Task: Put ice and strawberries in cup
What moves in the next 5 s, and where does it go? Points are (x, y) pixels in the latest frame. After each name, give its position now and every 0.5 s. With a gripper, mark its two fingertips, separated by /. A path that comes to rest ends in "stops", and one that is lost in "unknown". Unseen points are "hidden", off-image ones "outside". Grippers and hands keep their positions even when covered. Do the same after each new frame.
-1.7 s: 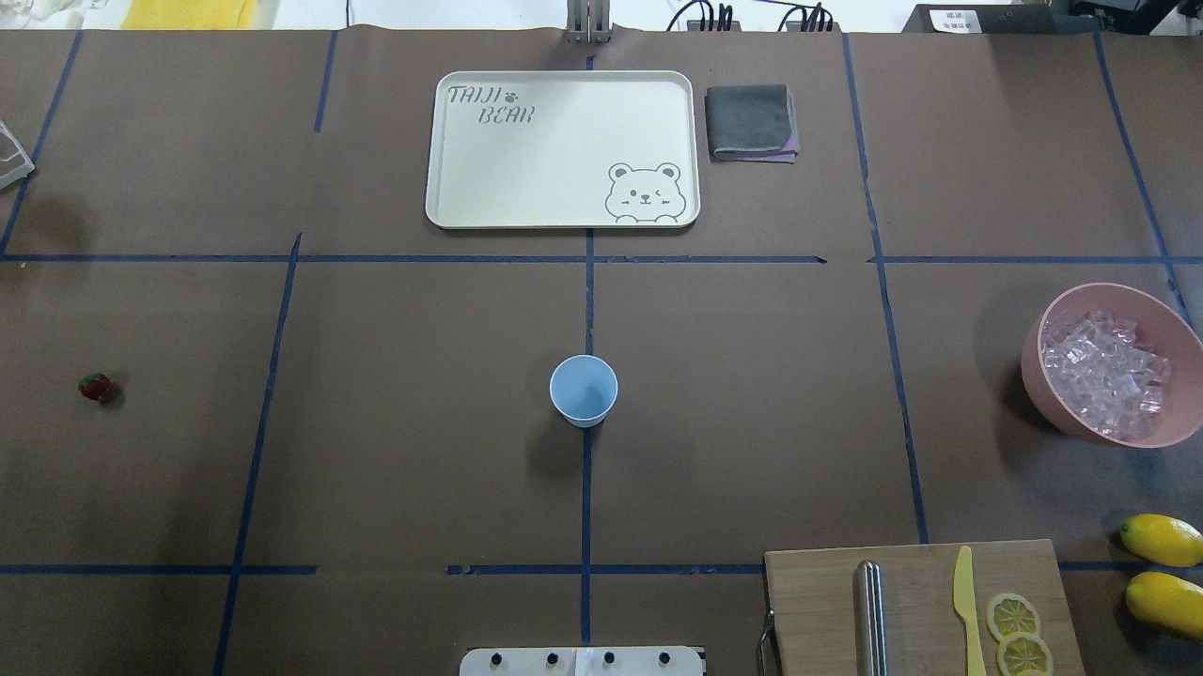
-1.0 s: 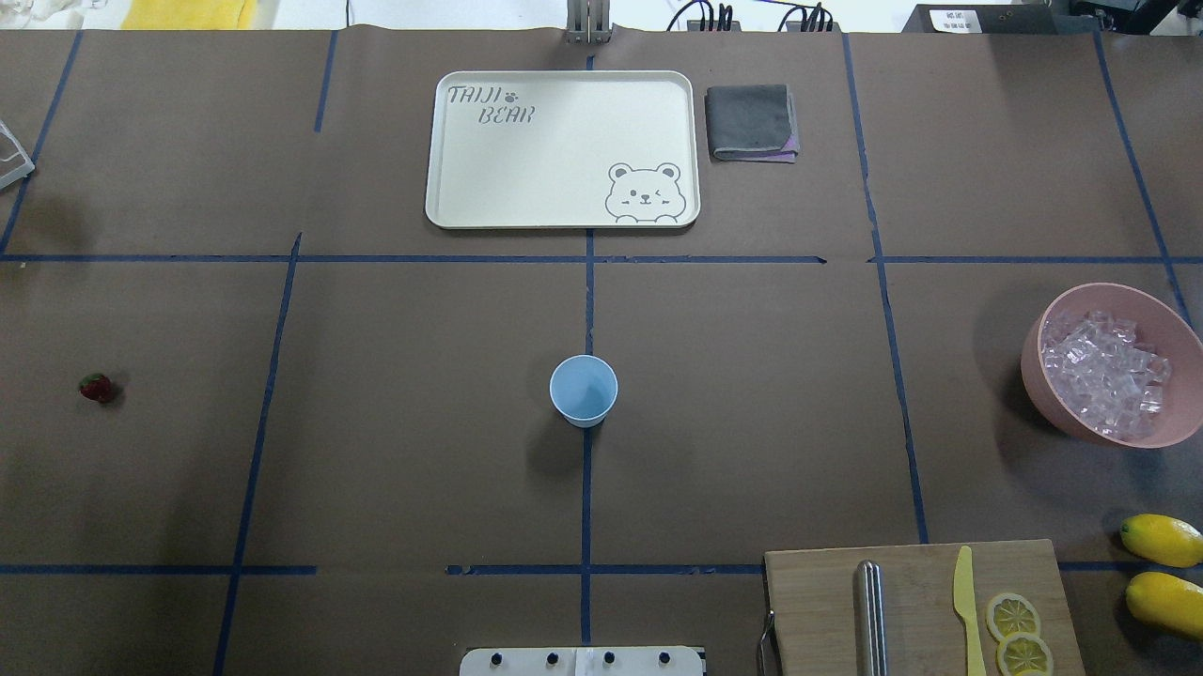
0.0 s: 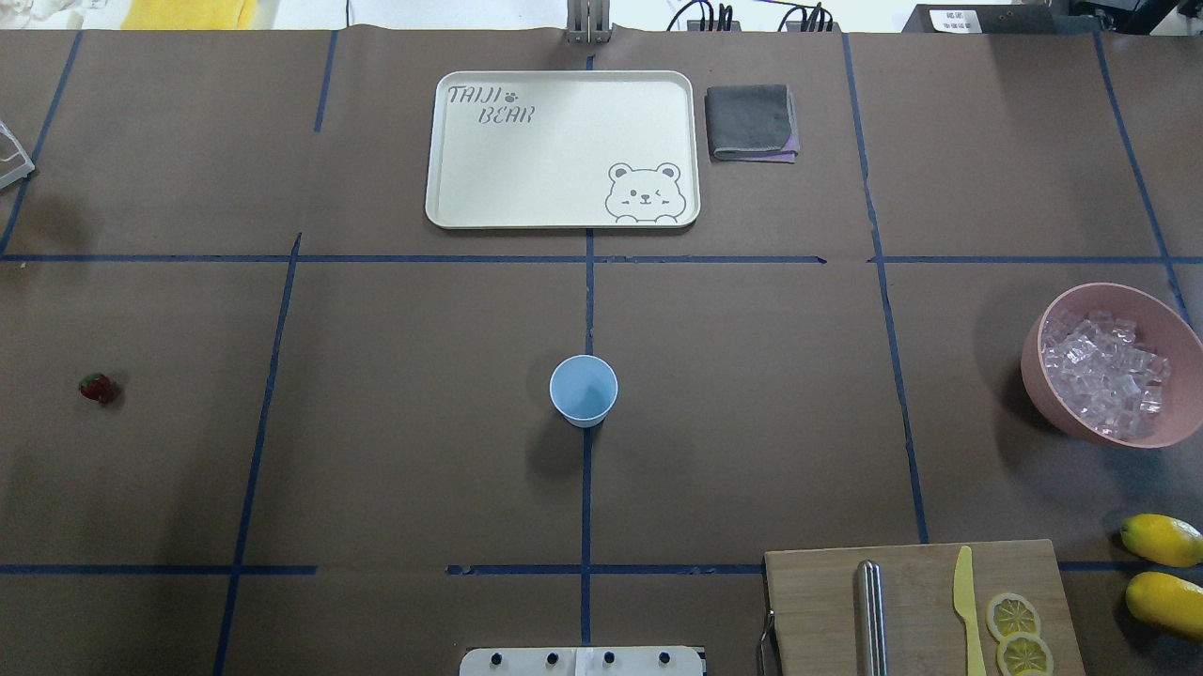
clear ice cube: (1077, 357) (1077, 357) (1077, 357) (1077, 357) (1077, 357) (1077, 357) (1079, 356) (1094, 343) (1082, 292) (998, 259) (862, 283)
robot's right gripper: outside (1182, 297)/outside (1108, 320)/(1161, 279) (1080, 342)/(1134, 302) (1069, 358)/(1121, 318) (1066, 365)/(1113, 328) (1071, 365)/(1103, 339) (1085, 353)/(1100, 341) (1096, 293)/(1116, 286) (994, 241)/(1015, 240) (854, 251)/(876, 252)

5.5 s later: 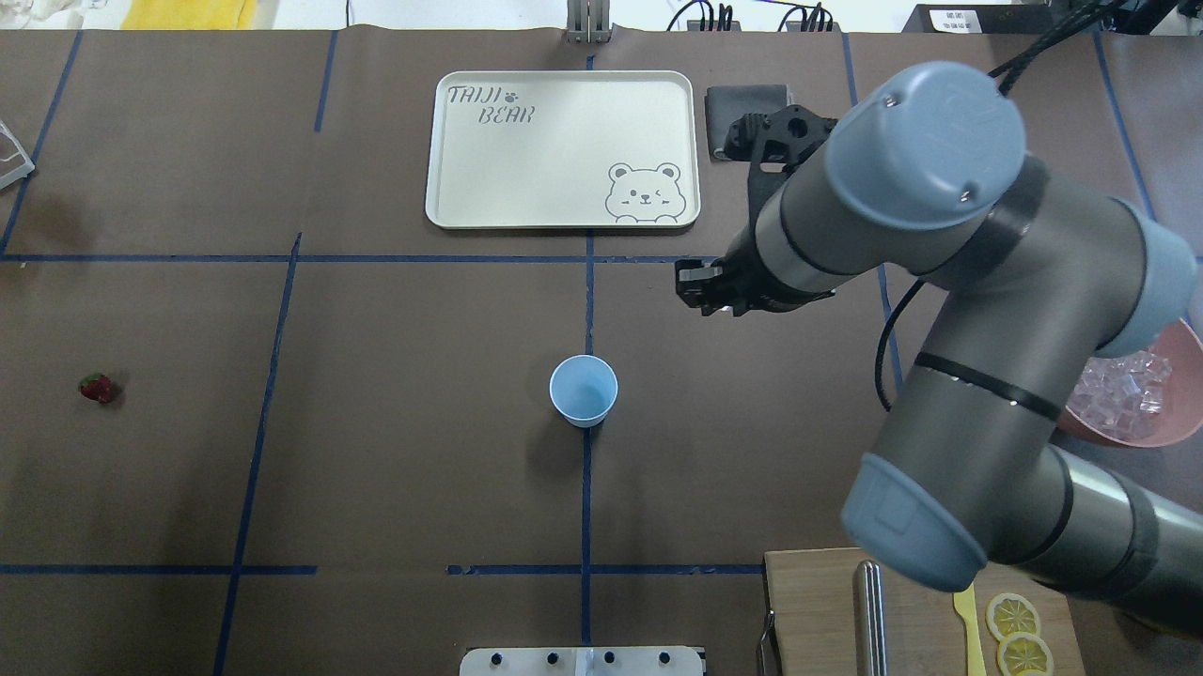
clear ice cube: (714, 308) hidden hidden hidden hidden hidden (588, 400) stops
robot's right gripper: (712, 305)/(737, 305) (622, 345)/(648, 346) (570, 382)/(595, 382) (576, 398)/(599, 398) (576, 398)/(598, 398) (561, 396)/(608, 394) (591, 351)/(671, 344) (752, 293)/(831, 277) (932, 259)/(1010, 248) (1075, 298)/(1153, 296) (1107, 319)/(1180, 325)

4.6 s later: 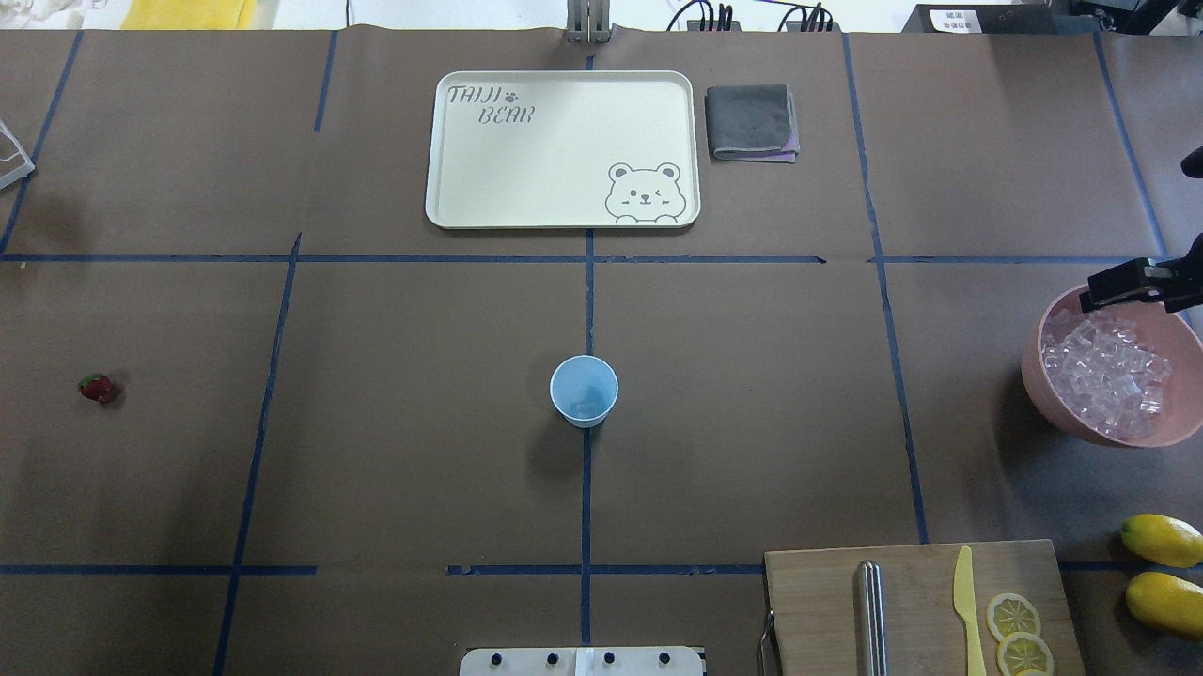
clear ice cube: (1126, 361) (1126, 361) (1126, 361) (1126, 361) (1126, 361) (1127, 362) (1120, 350) (1107, 332) (985, 276) (856, 270) (736, 293)
robot's right gripper: (1084, 303)/(1162, 302) (1110, 322)/(1183, 328) (1110, 328)/(1176, 337) (1104, 346)/(1168, 352) (1114, 359)/(1174, 364) (1115, 357)/(1149, 360) (1113, 347)/(1131, 349) (1091, 316)/(1108, 317) (973, 256)/(990, 255) (819, 258)/(836, 255) (689, 305)/(707, 300)

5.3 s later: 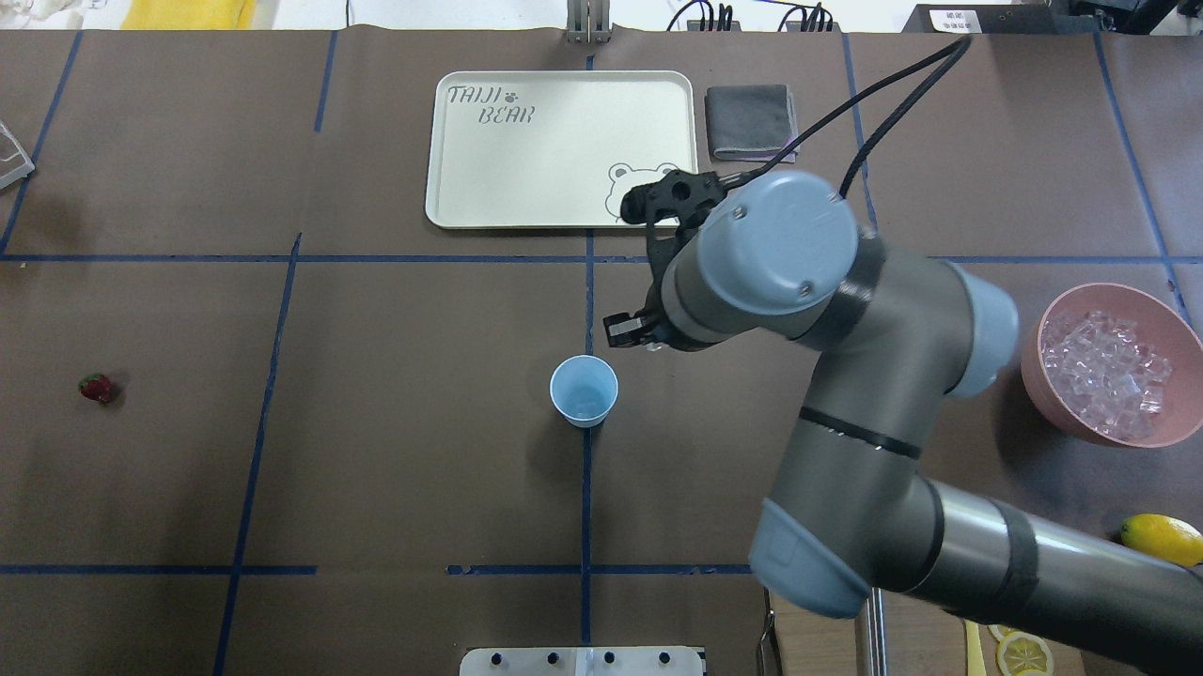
clear ice cube: (654, 344) hidden hidden (585, 394) stops
robot's right gripper: (633, 341)/(651, 337) (573, 385)/(591, 381) (555, 394)/(600, 385) (591, 351)/(670, 338) (773, 306)/(850, 283) (972, 316)/(1042, 285) (1105, 351)/(1164, 315) (1126, 364)/(1179, 335) (1111, 382)/(1160, 354) (1107, 396)/(1154, 370) (1107, 399)/(1143, 379)

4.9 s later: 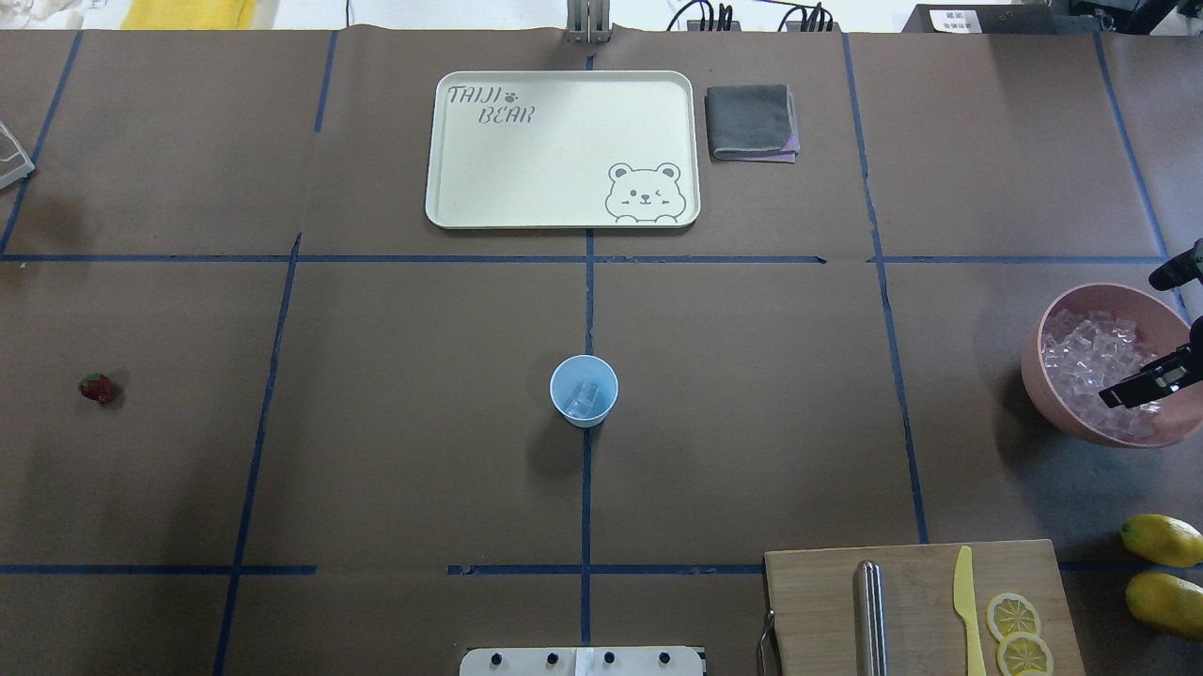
clear ice cube: (1113, 398) (1113, 398) (1078, 341) (1040, 277) (900, 262) (647, 351) hidden hidden (581, 400) stops
robot's right gripper: (1106, 399)/(1147, 376) (1113, 394)/(1129, 385) (1108, 367)/(1122, 362) (1035, 274)/(1051, 276) (838, 261)/(856, 263) (641, 346)/(660, 347) (576, 383)/(595, 384) (565, 384)/(604, 385) (563, 343)/(644, 342) (686, 239)/(764, 233) (915, 173)/(986, 156)

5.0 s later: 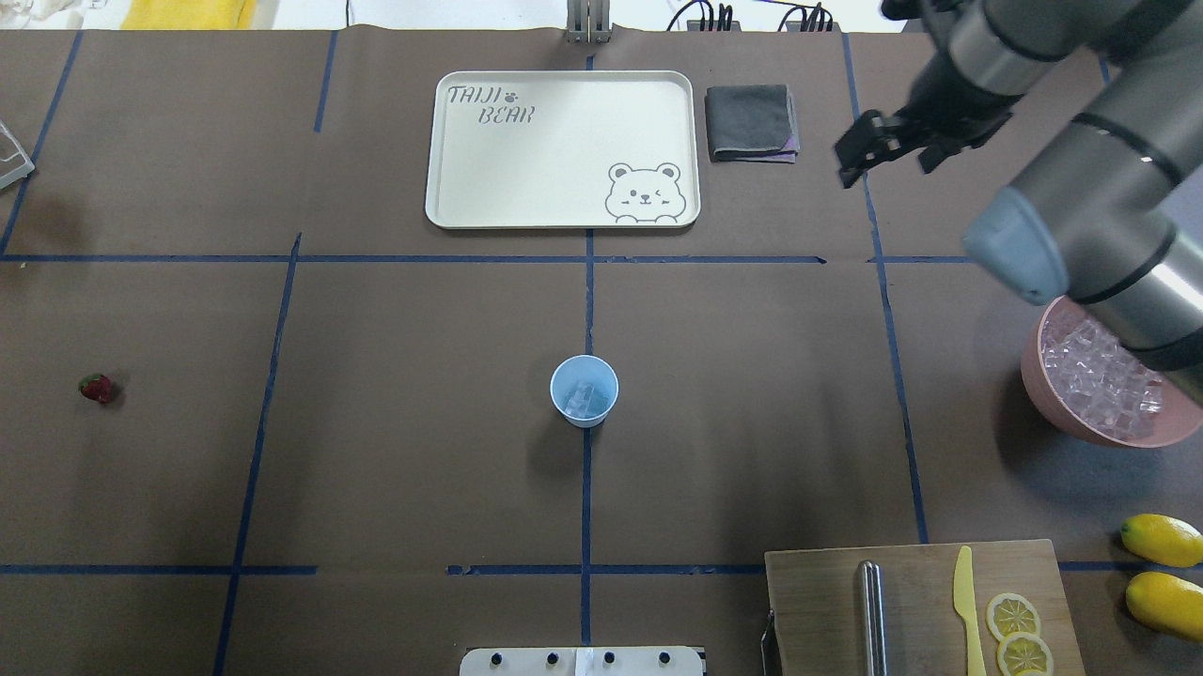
robot's left gripper: outside outside outside outside outside outside outside/(36, 340) (30, 369)/(99, 376) (64, 398)/(130, 404) (77, 403)/(134, 410) (82, 406)/(132, 412)
robot's right gripper: (910, 173)/(981, 157) (1178, 196)/outside outside outside stops

